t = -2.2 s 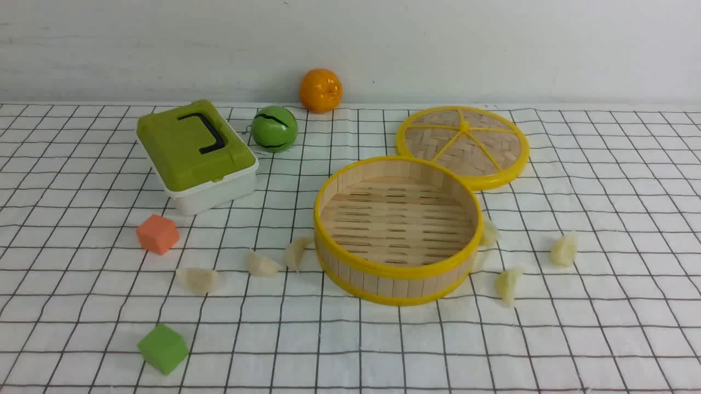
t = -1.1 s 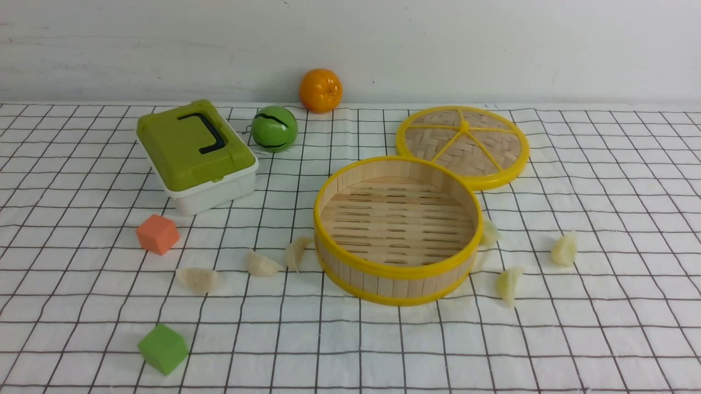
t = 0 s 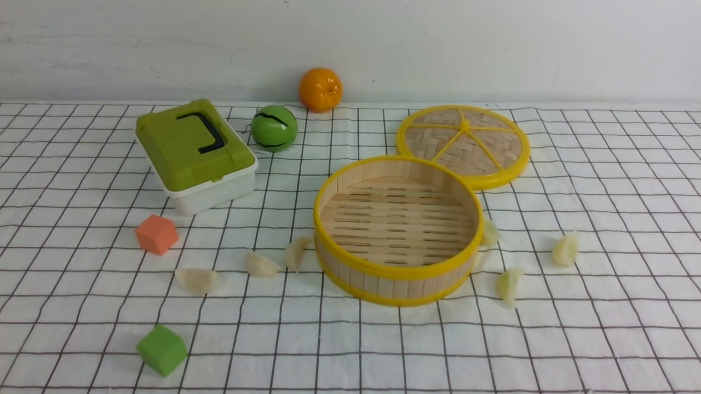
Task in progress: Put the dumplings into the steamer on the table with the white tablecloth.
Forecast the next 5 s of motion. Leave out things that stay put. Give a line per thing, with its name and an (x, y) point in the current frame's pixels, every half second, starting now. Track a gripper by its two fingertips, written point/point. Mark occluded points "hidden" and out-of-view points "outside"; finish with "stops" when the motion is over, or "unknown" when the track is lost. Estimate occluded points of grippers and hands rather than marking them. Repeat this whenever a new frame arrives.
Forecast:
white dumpling: (198, 280) (198, 280) (198, 280) (198, 280) (198, 280) (198, 280) (204, 248) (370, 182) (366, 211) (384, 220) (389, 221)
robot's left gripper: outside outside (152, 270)/(152, 270) (161, 266)/(165, 264) (160, 286)/(194, 273) (188, 286)/(215, 277) (197, 256)/(222, 249) (366, 173)/(391, 174) (357, 204)/(382, 205) (332, 123)/(377, 123) (188, 192)/(231, 188)
robot's right gripper: outside outside outside (648, 345)/(649, 345) (641, 341)/(642, 341) (640, 341)/(643, 341) (640, 341)/(643, 340) (636, 338)/(640, 337) stops

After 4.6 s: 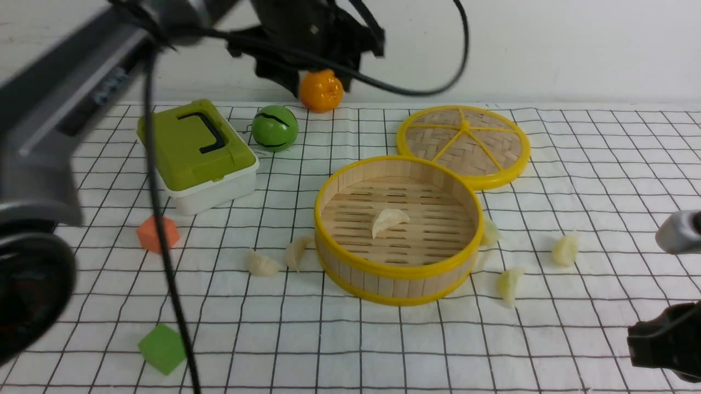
white dumpling: (262, 264) (260, 250) (258, 236) (256, 222) (338, 217) (366, 210) (365, 207) (361, 205) hidden (361, 205) (361, 205)
robot's left gripper: (298, 72)/(345, 69) (199, 235)/(237, 230) (248, 261)/(275, 250) (245, 213)/(273, 206) (373, 158)/(400, 165) (370, 187)/(388, 204) (371, 182)/(391, 201) (380, 183)/(405, 197) (403, 230)/(403, 230) (415, 215)/(415, 215) (321, 84)/(321, 84)

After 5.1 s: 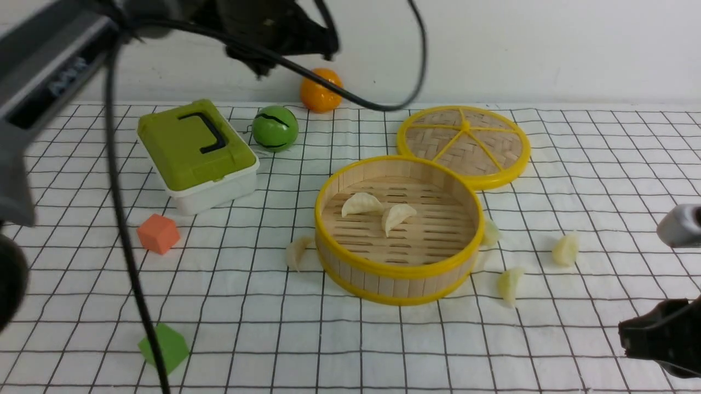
white dumpling: (298, 253) (298, 253) (296, 253) (287, 242) (285, 215) (371, 189) (430, 203) (432, 219) stops
robot's left gripper: (265, 60)/(265, 60) (267, 211)/(288, 212) (289, 245)/(311, 248) (291, 244)/(296, 245) (276, 197)/(276, 197) (369, 135)/(369, 135) (433, 206)/(433, 206) (421, 209)/(442, 216) (368, 109)/(389, 117) (118, 56)/(118, 56) (3, 325)/(3, 325)
robot's right gripper: (622, 334)/(635, 333) (620, 332)/(634, 331) (623, 332)/(637, 331) (622, 332)/(637, 331) (621, 332)/(637, 331) (621, 332)/(637, 331) (621, 333)/(638, 331) (621, 333)/(639, 331) (621, 333)/(639, 331) (571, 313)/(594, 313) (498, 270)/(531, 271)

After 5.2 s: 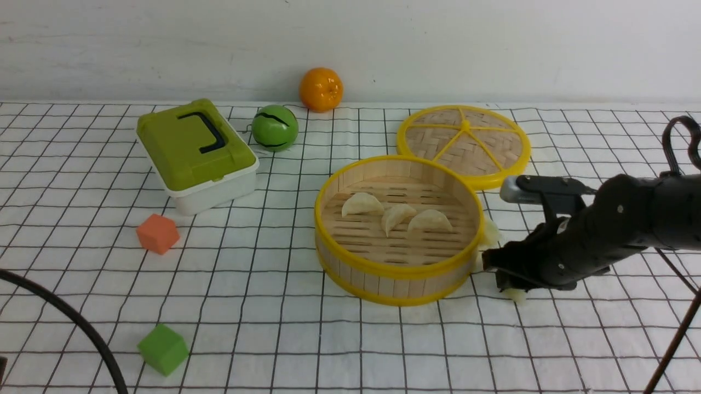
pale green dumpling: (514, 288) (499, 236) hidden hidden (367, 242) stops
pale green dumpling: hidden (565, 250) (565, 250) (565, 250) (565, 250) (565, 250) (507, 245) (440, 239) (406, 245) (397, 247) (394, 245)
robot's left gripper: outside (33, 369)/(33, 369) (59, 360)/(59, 360) (59, 360)/(59, 360) (59, 359)/(60, 358) (62, 352)/(64, 352) (62, 352)/(63, 352) (61, 352)/(64, 352) (61, 352)/(65, 352) (60, 352)/(66, 352) (62, 348)/(68, 347)
robot's right gripper: (496, 283)/(521, 283) (510, 244)/(527, 242) (353, 210)/(369, 208) (345, 241)/(372, 240) (424, 160)/(466, 163) (539, 240)/(579, 242) (550, 253)/(570, 254) (447, 210)/(465, 208) (382, 238)/(399, 237) (370, 227)/(405, 226) (503, 174)/(543, 171)

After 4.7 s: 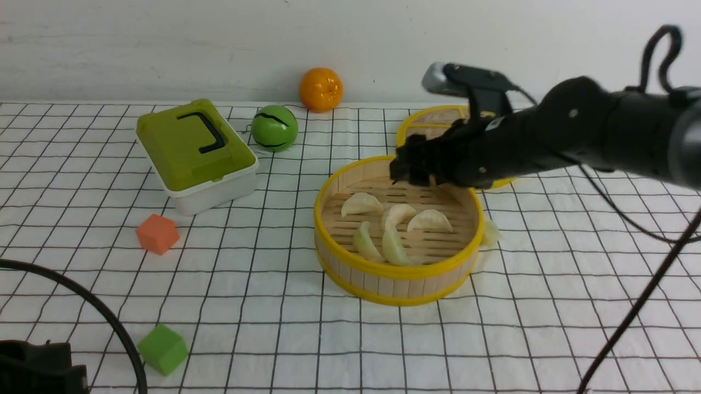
pale green dumpling: (487, 233) (487, 233) (489, 232) (493, 231) (499, 229) hidden hidden hidden hidden (407, 236) (407, 236)
robot's right gripper: (396, 168)/(436, 171) (508, 227)/(543, 219) (484, 233)/(514, 220) (478, 230)/(503, 220) (481, 240)/(495, 235) (496, 181)/(512, 181) (398, 230)/(414, 229) (393, 237)/(418, 237) (397, 213)/(430, 210) (577, 65)/(579, 64) outside

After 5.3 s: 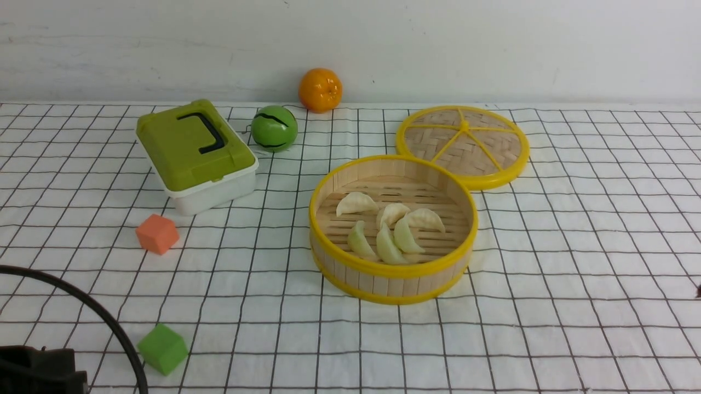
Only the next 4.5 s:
robot's left gripper: (54, 359)/(71, 358) (53, 360)/(72, 358) (52, 359)/(73, 357) (52, 359)/(73, 357) (51, 360)/(73, 357) outside outside outside stops

